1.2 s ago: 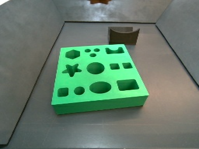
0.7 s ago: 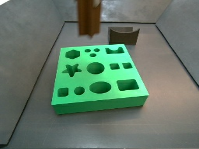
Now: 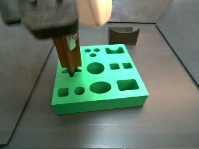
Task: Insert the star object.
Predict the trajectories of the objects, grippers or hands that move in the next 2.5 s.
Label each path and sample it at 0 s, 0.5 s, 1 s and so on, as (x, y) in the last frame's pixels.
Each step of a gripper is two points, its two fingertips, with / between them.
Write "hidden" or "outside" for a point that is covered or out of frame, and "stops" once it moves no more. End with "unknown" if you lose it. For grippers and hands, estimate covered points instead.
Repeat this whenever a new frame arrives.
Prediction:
brown star peg: (68, 50) (70, 53) (72, 56) (72, 56) (72, 55) (73, 63)
robot gripper: (72, 50)/(64, 43) (73, 54)/(66, 47) (75, 57)/(68, 50) (75, 57)/(67, 50) (75, 56)/(66, 49) (76, 66)/(69, 58)

